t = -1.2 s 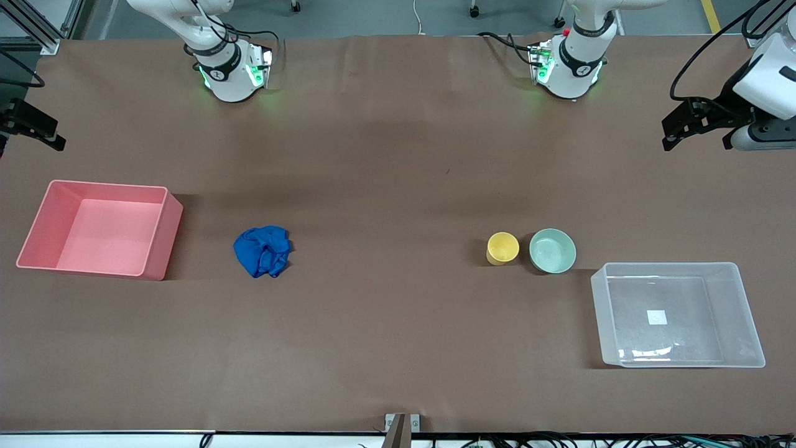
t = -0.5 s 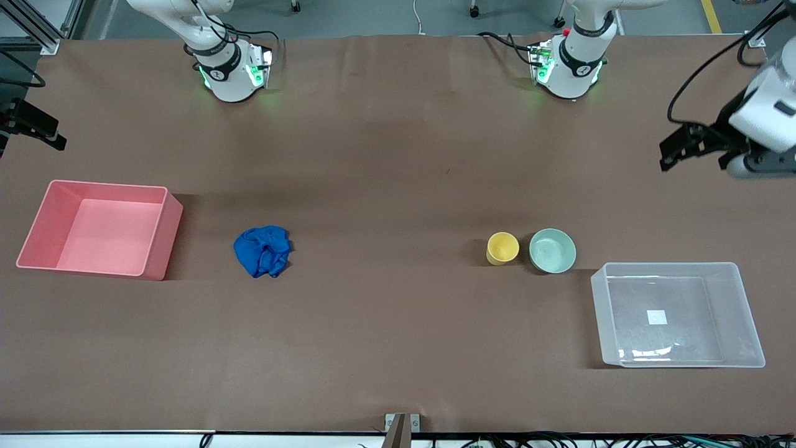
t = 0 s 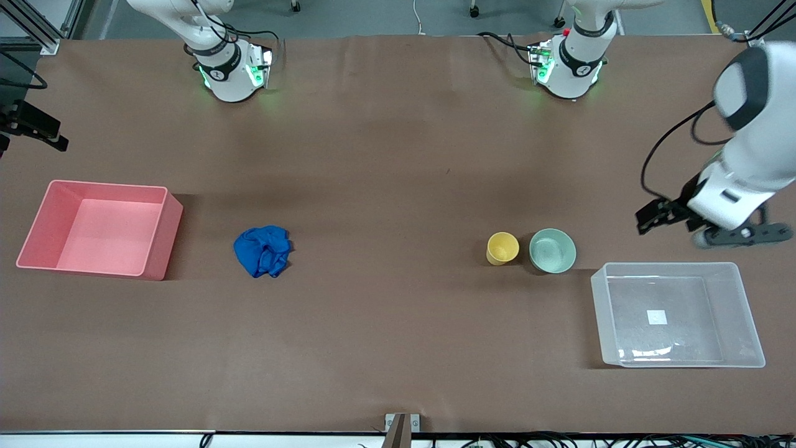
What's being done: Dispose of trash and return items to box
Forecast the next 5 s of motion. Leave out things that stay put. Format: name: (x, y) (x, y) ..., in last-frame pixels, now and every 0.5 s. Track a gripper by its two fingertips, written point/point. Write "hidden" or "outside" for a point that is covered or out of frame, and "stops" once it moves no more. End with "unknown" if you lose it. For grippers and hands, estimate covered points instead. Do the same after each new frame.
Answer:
crumpled blue cloth: (262, 250) (262, 250) (262, 250) (262, 250) (262, 250) (263, 251) (264, 252) (265, 253) (235, 249) (204, 245) (173, 242)
green bowl: (552, 250) (552, 250) (552, 250) (552, 250) (551, 256) (582, 270) (613, 285) (645, 299) (644, 301) (641, 303) (638, 305)
robot's left gripper: (640, 232)/(685, 229) (586, 246)/(621, 239) (564, 251)/(594, 244) (560, 252)/(575, 249) (567, 255)/(568, 255) (625, 268)/(627, 268) (691, 299)/(692, 299) (668, 305)/(670, 305) (660, 310)/(665, 310) (658, 314)/(688, 316) (595, 284)/(631, 278)
robot's right gripper: (10, 146)/(64, 146) (22, 151)/(75, 151) (83, 191)/(129, 189) (168, 235)/(207, 228) (232, 253)/(265, 244) (245, 248)/(275, 238) (257, 244)/(277, 237) (267, 241)/(271, 240) (262, 241)/(266, 240) (231, 243)/(236, 242) (178, 230)/(183, 229)

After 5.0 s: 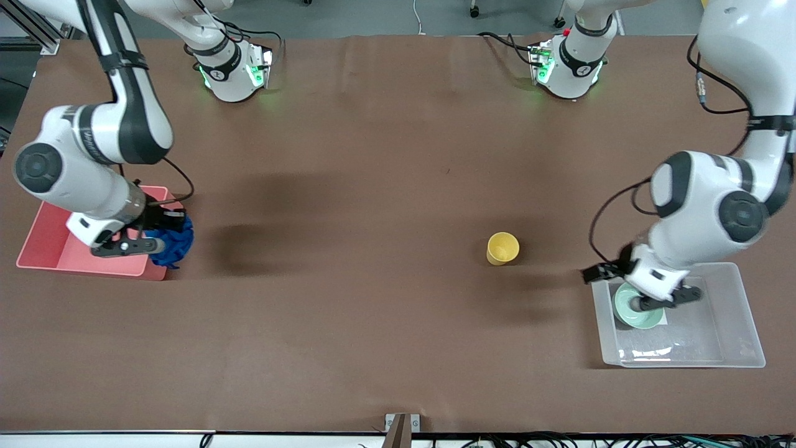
crumpled blue cloth: (170, 241) (154, 238) (137, 234) stops
yellow cup: (502, 248) (502, 248) (502, 248) (502, 252) (536, 273) (611, 295) (649, 300) stops
robot's left gripper: (588, 281)/(623, 275) (519, 260)/(550, 247) (502, 249)/(528, 239) (506, 249)/(514, 246) (536, 269)/(537, 269) (630, 298)/(631, 297) (671, 302)/(672, 302) (658, 299)/(659, 299) (653, 307)/(672, 307) (681, 296)/(727, 298) (693, 228)/(745, 230)
robot's right gripper: (175, 229)/(179, 228) (129, 217)/(134, 217) (115, 218)/(120, 218) (111, 222)/(134, 223) (90, 220)/(128, 222) (40, 192)/(89, 194) (18, 169)/(73, 170) (8, 159)/(65, 159) (13, 152)/(68, 151) (12, 146)/(68, 144) (12, 146)/(67, 143)

